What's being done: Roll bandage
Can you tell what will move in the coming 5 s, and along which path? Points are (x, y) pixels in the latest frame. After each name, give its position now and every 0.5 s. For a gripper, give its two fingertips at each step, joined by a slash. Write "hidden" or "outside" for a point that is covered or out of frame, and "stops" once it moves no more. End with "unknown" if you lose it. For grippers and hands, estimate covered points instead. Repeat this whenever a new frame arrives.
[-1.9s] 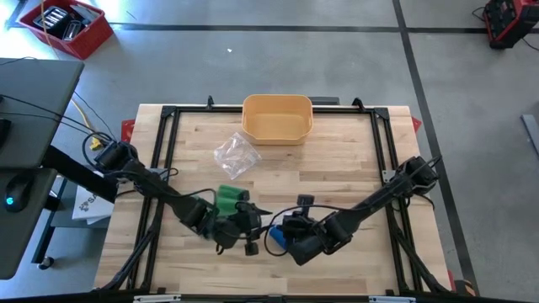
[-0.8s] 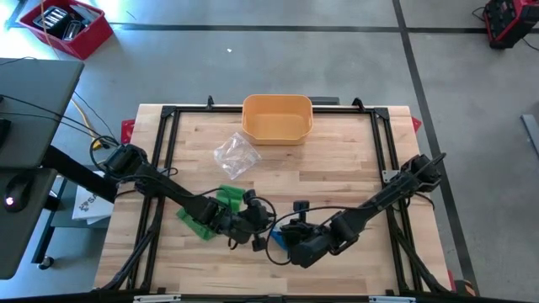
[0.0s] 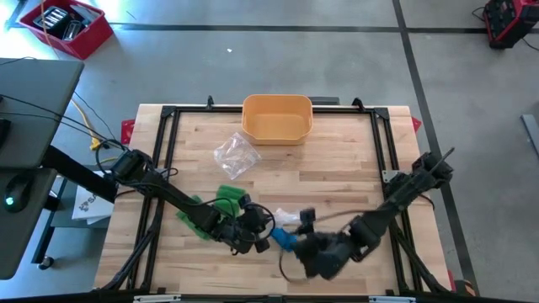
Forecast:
blue rolled bandage: (284, 239) (281, 238) (276, 234) (279, 235) hidden hidden hidden (282, 237) (286, 238) (283, 229) (280, 217)
clear plastic bag: (283, 219) (279, 216) (271, 209) (280, 214) (274, 214) (272, 212) (276, 210) (278, 206) (275, 203) stops
robot's left gripper: (275, 217)/(275, 217) (276, 214)/(276, 214) (271, 206)/(271, 206) (270, 209)/(270, 209) (272, 210)/(272, 210) (271, 214)/(271, 214) (270, 211)/(270, 211) (269, 208)/(269, 208) (264, 207)/(264, 207) (271, 209)/(271, 209) (272, 213)/(272, 213)
robot's right gripper: (286, 242)/(285, 233) (280, 231)/(279, 223) (286, 234)/(283, 226) (286, 240)/(284, 232) (278, 228)/(277, 220) (277, 242)/(275, 234) (277, 258)/(276, 249) (283, 256)/(286, 244) (284, 247)/(286, 239) (287, 232)/(288, 230) (293, 219)/(294, 218)

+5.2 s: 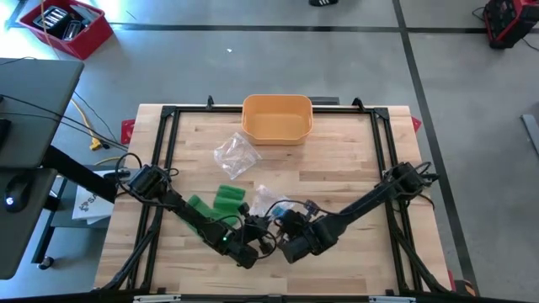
blue rolled bandage: (280, 214) (280, 227) (281, 237) (284, 234) (287, 233) (284, 218) (284, 223) (283, 230) (280, 230) (276, 229) (276, 232)
clear plastic bag: (270, 204) (275, 210) (279, 215) (283, 217) (287, 229) (283, 221) (281, 225) (282, 231) stops
robot's left gripper: (275, 215)/(275, 215) (277, 217)/(277, 217) (280, 225)/(280, 225) (281, 225)/(281, 225) (280, 232)/(280, 232) (275, 223)/(275, 223) (274, 228)/(274, 228) (272, 235)/(272, 235) (271, 234)/(272, 236) (271, 224)/(271, 238) (290, 240)/(288, 254)
robot's right gripper: (286, 220)/(287, 218) (277, 219)/(283, 209) (283, 237)/(287, 223) (274, 268)/(275, 259) (280, 236)/(280, 235) (293, 250)/(293, 249) (316, 231)/(318, 227) (298, 243)/(300, 232) (294, 241)/(294, 241) (291, 233)/(291, 232) (288, 236)/(288, 236)

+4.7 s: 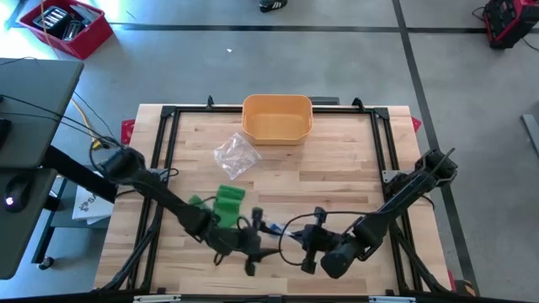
blue rolled bandage: (275, 229) (277, 235) (280, 241) (282, 247) (280, 250) stops
clear plastic bag: (278, 230) (279, 235) (280, 241) (280, 247) (278, 249) (277, 251) (275, 252) (276, 251) (276, 250) (273, 249) (271, 248)
robot's left gripper: (283, 235)/(281, 249) (290, 231)/(290, 245) (284, 238)/(283, 248) (279, 248)/(279, 249) (277, 248)/(277, 248) (277, 248)/(277, 248) (277, 248)/(277, 248) (277, 248)/(277, 248) (277, 248)/(277, 248) (277, 246)/(277, 250) (285, 243)/(285, 254)
robot's right gripper: (289, 234)/(289, 234) (288, 236)/(288, 236) (290, 240)/(290, 240) (292, 244)/(292, 244) (292, 249)/(293, 242) (288, 248)/(288, 247) (280, 251)/(280, 249) (278, 252)/(278, 248) (288, 255)/(288, 247) (286, 244)/(286, 244) (285, 244)/(285, 244)

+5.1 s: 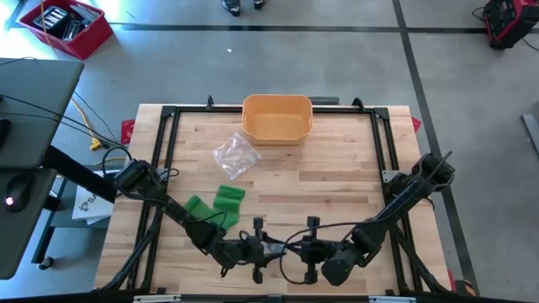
blue rolled bandage: (276, 249) (277, 250) (277, 251) (277, 251) (278, 249) (279, 250) (280, 243) (279, 227) hidden (255, 121) (252, 121)
clear plastic bag: (271, 248) (271, 249) (271, 249) (270, 250) (269, 248) (272, 250) (277, 242) (273, 178) (263, 110) (255, 113) (251, 115)
robot's left gripper: (286, 244)/(286, 253) (285, 247)/(285, 248) (275, 247)/(275, 249) (249, 248)/(249, 250) (244, 241)/(243, 252) (272, 240)/(271, 253) (273, 247)/(273, 248) (282, 171)/(282, 171) (262, 96)/(262, 96) (250, 105)/(250, 105) (239, 100)/(247, 101)
robot's right gripper: (285, 245)/(285, 245) (286, 246)/(286, 246) (288, 249)/(288, 249) (288, 249)/(288, 249) (288, 249)/(288, 249) (288, 249)/(288, 249) (289, 250)/(289, 249) (310, 253)/(311, 245) stops

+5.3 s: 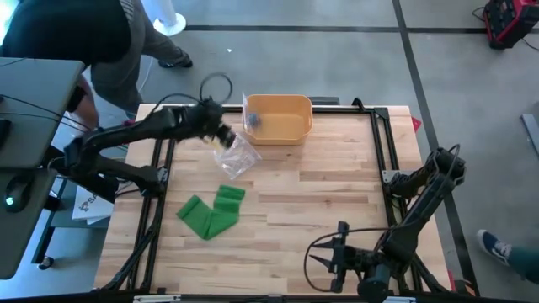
clear plastic bag: (237, 156) (237, 156) (262, 169) (314, 218) (318, 222) stops
robot's left gripper: (224, 118)/(232, 124) (228, 158)/(233, 163) (256, 180)/(258, 183) (293, 212)/(293, 217) (222, 216)/(224, 220) (185, 204)/(189, 207) (181, 232)/(189, 237) (175, 219)/(183, 222) (184, 205)/(192, 209) (183, 200)/(192, 204) (188, 206)/(196, 209)
robot's right gripper: (309, 254)/(311, 246) (301, 265)/(302, 256) (290, 257)/(291, 249) (292, 258)/(293, 250) (287, 258)/(289, 250) (280, 254)/(281, 246) (281, 258)/(283, 250) (280, 258)/(281, 250) stops

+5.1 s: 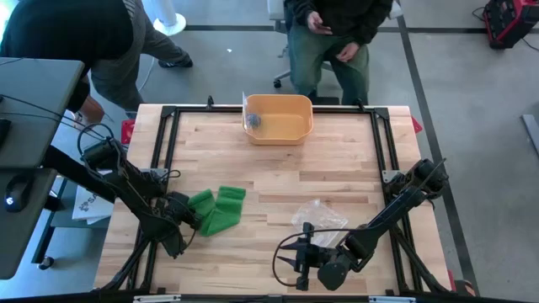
green bandage: (216, 210) (217, 210) (218, 210) (223, 206) (231, 202) (245, 203) (250, 199) (254, 208) (246, 231) (246, 223) (245, 215)
robot's left gripper: (187, 205)/(195, 208) (187, 201)/(195, 204) (192, 200)/(199, 203) (196, 195)/(202, 198) (213, 195)/(213, 195) (226, 214)/(226, 214) (232, 187)/(232, 187) (236, 215)/(236, 215) (222, 236)/(222, 236) (217, 241)/(217, 241) (218, 237)/(218, 237)
robot's right gripper: (278, 256)/(279, 248) (277, 256)/(279, 248) (277, 256)/(279, 248) (277, 256)/(279, 248) (279, 260)/(280, 253) (287, 270)/(286, 261) (270, 226)/(269, 216) (285, 232)/(284, 221) (268, 226)/(270, 217) (259, 224)/(261, 216) (262, 210)/(262, 210)

